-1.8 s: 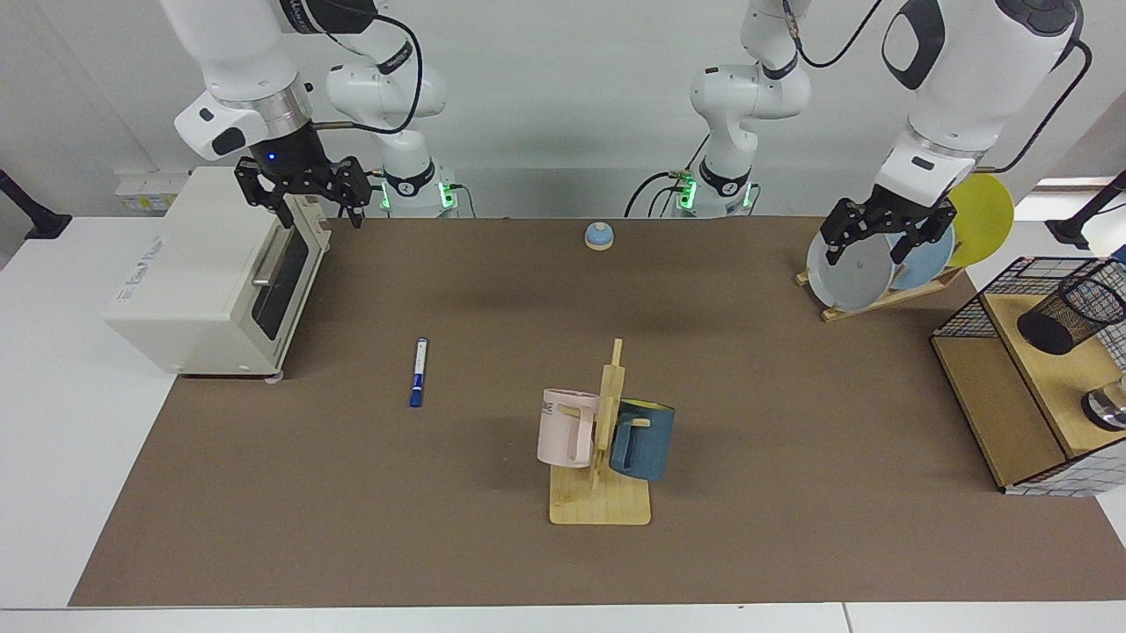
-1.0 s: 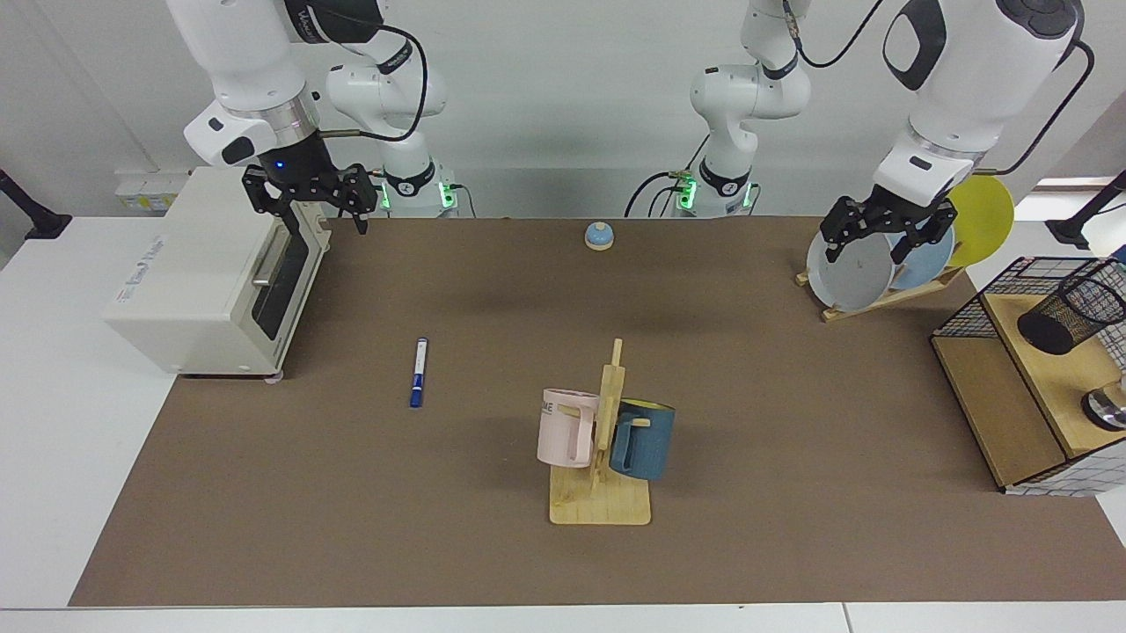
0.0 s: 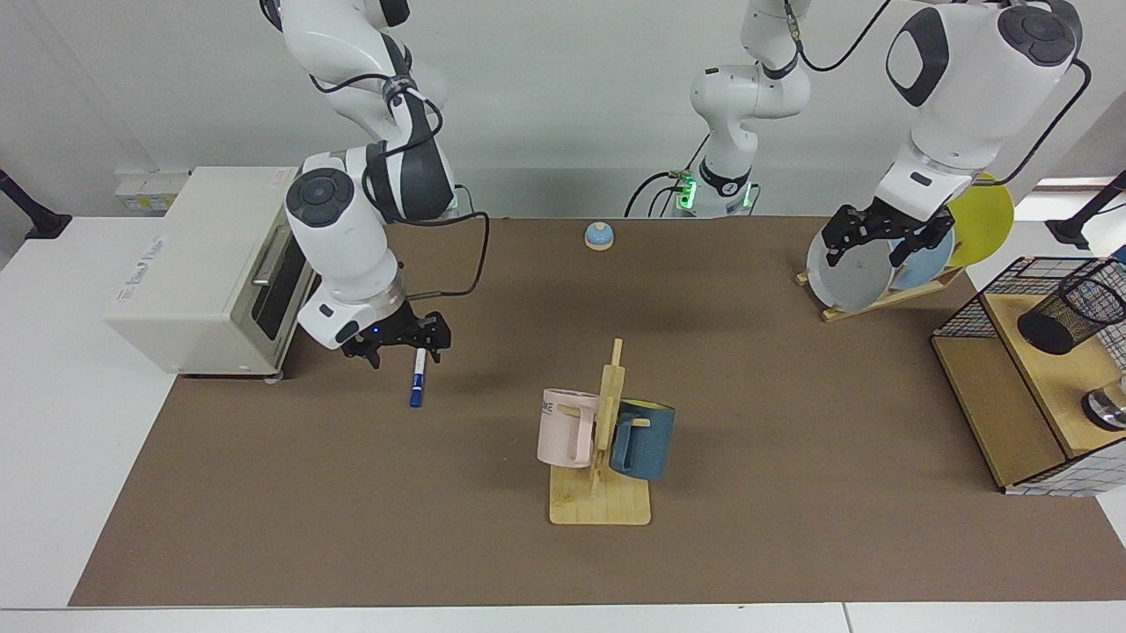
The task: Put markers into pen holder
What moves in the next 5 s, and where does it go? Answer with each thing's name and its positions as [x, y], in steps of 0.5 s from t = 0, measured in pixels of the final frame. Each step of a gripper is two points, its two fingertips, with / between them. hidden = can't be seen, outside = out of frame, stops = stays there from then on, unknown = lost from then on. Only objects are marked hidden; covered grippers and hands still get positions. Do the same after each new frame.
blue and white marker: [419, 373] [419, 373] [419, 373] [419, 373] [420, 373] [431, 357] [460, 324] [522, 286] [577, 261] [612, 246] [636, 236]
robot's left gripper: [832, 263]/[892, 263] [830, 264]/[889, 264] [828, 265]/[887, 265] [829, 265]/[887, 265] [829, 265]/[887, 265] [826, 264]/[885, 264] [823, 255]/[886, 263] [809, 246]/[868, 271] [775, 225]/[826, 262] [725, 200]/[768, 242] [680, 188]/[716, 231]
robot's right gripper: [380, 364]/[436, 358] [386, 387]/[437, 384] [391, 394]/[438, 391] [398, 397]/[433, 397] [415, 397]/[424, 398] [415, 392]/[424, 393] [451, 345]/[460, 347] [508, 308]/[517, 311] [558, 281]/[566, 286] [593, 263]/[599, 269] [613, 251]/[619, 257]

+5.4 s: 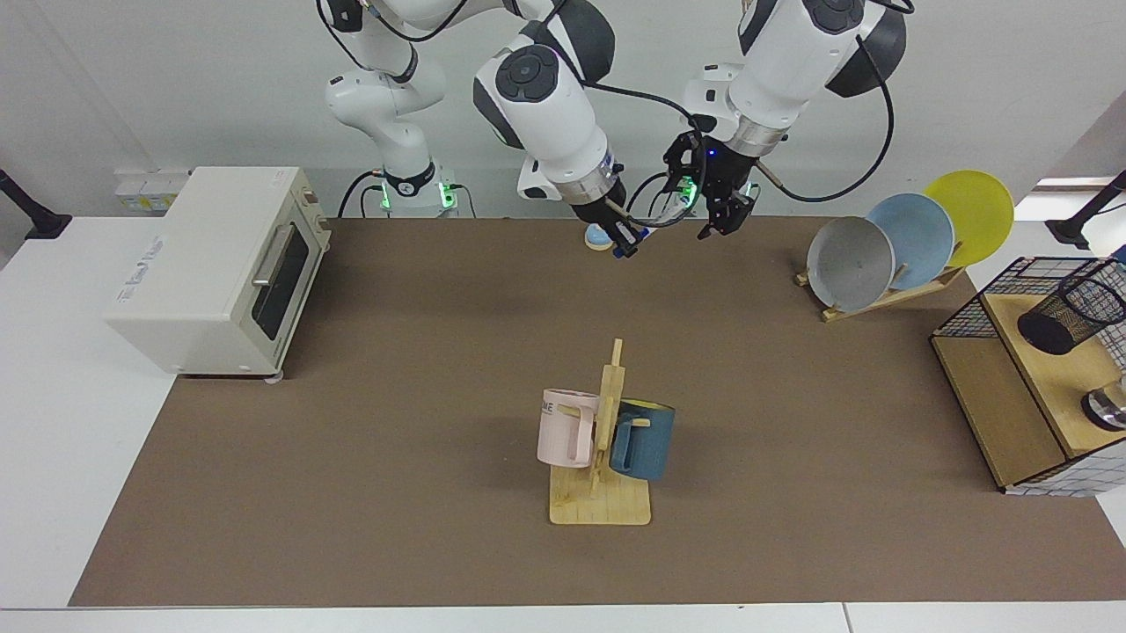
blue and white marker: [649, 230] [650, 231] [651, 232] [652, 233] [667, 239] [713, 256] [778, 270] [863, 274] [966, 263] [1059, 266] [1106, 277]
robot's left gripper: [667, 194]/[700, 236] [660, 200]/[689, 237] [668, 218]/[674, 226] [665, 216]/[672, 224] [678, 222]/[684, 230] [728, 240]/[736, 246] [785, 252]/[795, 258] [878, 250]/[888, 255] [992, 231]/[1002, 237] [1102, 231]/[1111, 239] outside
robot's right gripper: [625, 246]/[630, 252] [626, 247]/[631, 253] [629, 248]/[634, 254] [624, 239]/[641, 261] [546, 230]/[584, 257] [443, 245]/[498, 254] [355, 235]/[420, 234] [336, 229]/[401, 229] [336, 231]/[398, 230] stops

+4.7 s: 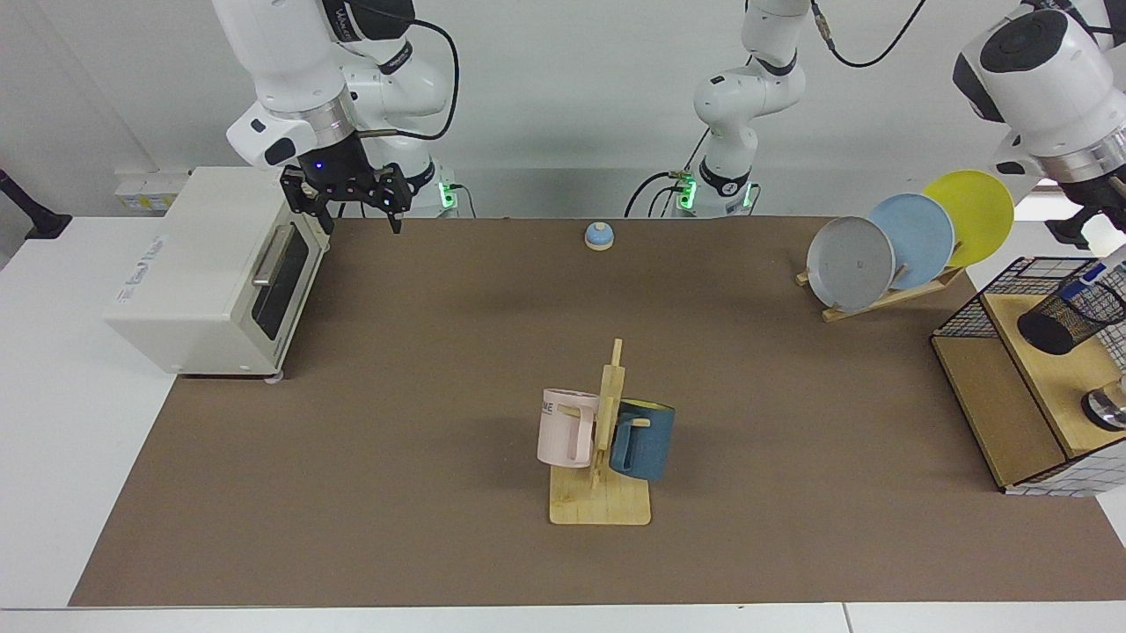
blue and white marker: [1096, 271] [1114, 282] [1121, 295] [1108, 309] [1089, 316] stops
robot's left gripper: outside outside outside outside outside outside [1045, 255]/[1107, 290] [894, 270]/[965, 283] [828, 260]/[891, 259] [829, 250]/[892, 246] [820, 248]/[882, 246]

